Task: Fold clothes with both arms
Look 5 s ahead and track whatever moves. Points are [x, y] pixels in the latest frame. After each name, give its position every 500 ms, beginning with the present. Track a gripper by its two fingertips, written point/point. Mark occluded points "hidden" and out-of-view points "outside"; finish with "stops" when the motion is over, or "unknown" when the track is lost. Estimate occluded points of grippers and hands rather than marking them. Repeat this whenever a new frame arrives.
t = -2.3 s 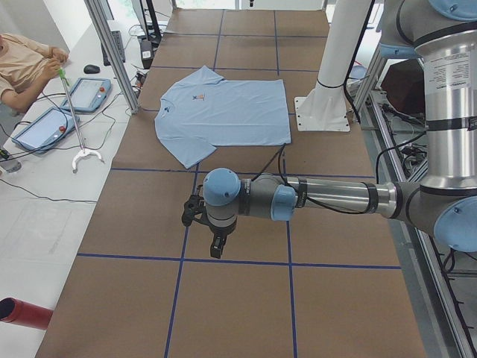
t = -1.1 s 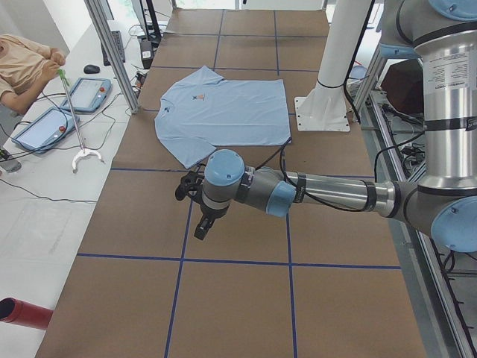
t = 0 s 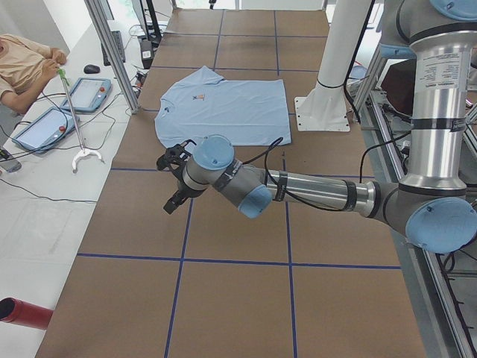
robot's left gripper: [171, 208]/[191, 190] [171, 207]/[191, 189] [171, 207]/[191, 189] [171, 207]/[191, 189] [171, 207]/[191, 189] [171, 207]/[191, 189] [171, 207]/[191, 189] [171, 207]/[191, 189] [171, 207]/[191, 189] [171, 207]/[190, 188] [162, 190]/[182, 173]
robot's right gripper: [211, 10]/[210, 5] [199, 39]/[201, 34] [200, 62]/[202, 57] [202, 68]/[204, 63] [203, 69]/[204, 65] [203, 69]/[204, 67] [202, 68]/[202, 68] [196, 72]/[196, 72] [199, 86]/[199, 86] [200, 92]/[201, 89] [189, 80]/[193, 72]

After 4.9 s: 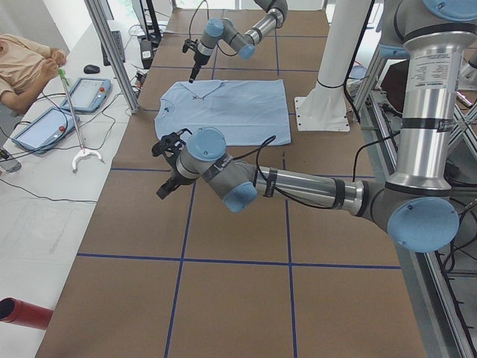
robot's left gripper: [164, 193]/[184, 177] [160, 166]/[174, 150] [177, 158]/[182, 146] [180, 164]/[183, 154] [181, 168]/[183, 159] [184, 167]/[185, 161] [185, 163]/[185, 162] [185, 148]/[185, 148] [191, 130]/[191, 129] [194, 126]/[194, 125] [195, 124]/[195, 124]
robot's right gripper: [191, 83]/[194, 75] [181, 52]/[182, 44] [186, 27]/[185, 20] stops

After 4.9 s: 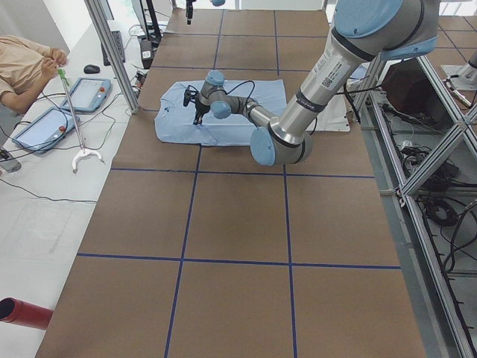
robot's left gripper: [195, 124]/[195, 124] [195, 125]/[196, 120] [199, 120]/[204, 108] [215, 118]/[220, 104] [247, 125]/[249, 109] [275, 135]/[273, 124] [290, 141]/[287, 132] [291, 143]/[289, 135] [291, 143]/[289, 135] [291, 143]/[289, 137] [290, 140]/[290, 139]
robot's right gripper: [189, 26]/[188, 19] [190, 27]/[188, 21] [194, 36]/[194, 31] [221, 55]/[223, 50] [253, 69]/[257, 64] [265, 74]/[269, 70] stops

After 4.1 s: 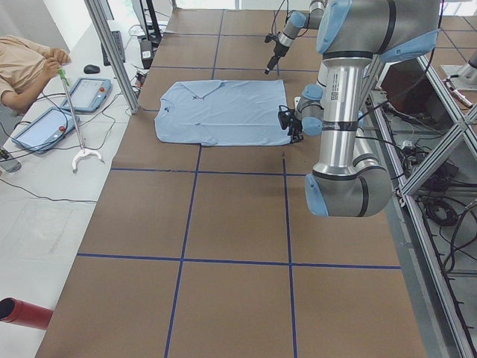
robot's left gripper: [291, 143]/[289, 135] [291, 142]/[289, 137] [289, 139]/[289, 139] [289, 138]/[289, 138] [289, 134]/[289, 134] [289, 134]/[289, 134] [289, 134]/[289, 134] [289, 135]/[289, 134] [289, 134]/[289, 134] [289, 129]/[289, 129] [297, 102]/[297, 102]
robot's right gripper: [266, 74]/[270, 70] [266, 74]/[270, 70] [266, 75]/[271, 72] [270, 78]/[275, 74] [276, 81]/[280, 77] [278, 83]/[282, 79] [279, 83]/[282, 80] [280, 83]/[283, 80] [280, 82]/[281, 81] [280, 78]/[280, 77] [285, 53]/[286, 53]

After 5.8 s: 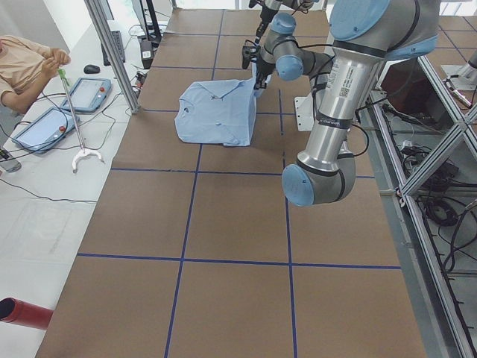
robot's left gripper: [257, 89]/[257, 89] [225, 97]/[225, 97] [203, 112]/[203, 112] [189, 126]/[189, 126] [185, 135]/[185, 134] [186, 136]/[186, 133] [201, 137]/[205, 124] [231, 139]/[233, 124] [238, 145]/[238, 136] [239, 147]/[239, 139] [241, 145]/[241, 139]
robot's right gripper: [257, 44]/[257, 43] [227, 41]/[227, 41] [207, 57]/[207, 57] [197, 72]/[197, 72] [197, 76]/[197, 76] [196, 78]/[199, 74] [195, 75]/[201, 67] stops

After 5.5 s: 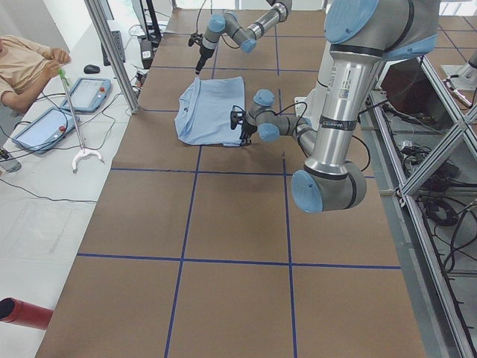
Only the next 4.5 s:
light blue t-shirt: [212, 112] [212, 112] [211, 113] [208, 117] [198, 127] [191, 134] [188, 137] stops
robot's left gripper: [241, 145]/[241, 139] [241, 146]/[241, 141] [241, 144]/[241, 144] [222, 150]/[222, 150] [178, 166]/[178, 166] [150, 168]/[150, 168] [147, 168]/[153, 159] [149, 166]/[158, 153] stops
robot's right gripper: [198, 75]/[203, 66] [197, 75]/[203, 66] [198, 75]/[203, 66] [197, 75]/[203, 66] [197, 75]/[202, 66] [197, 74]/[202, 65] [199, 81]/[205, 74] [200, 99]/[206, 94] [205, 108]/[211, 102] [206, 109]/[211, 104]

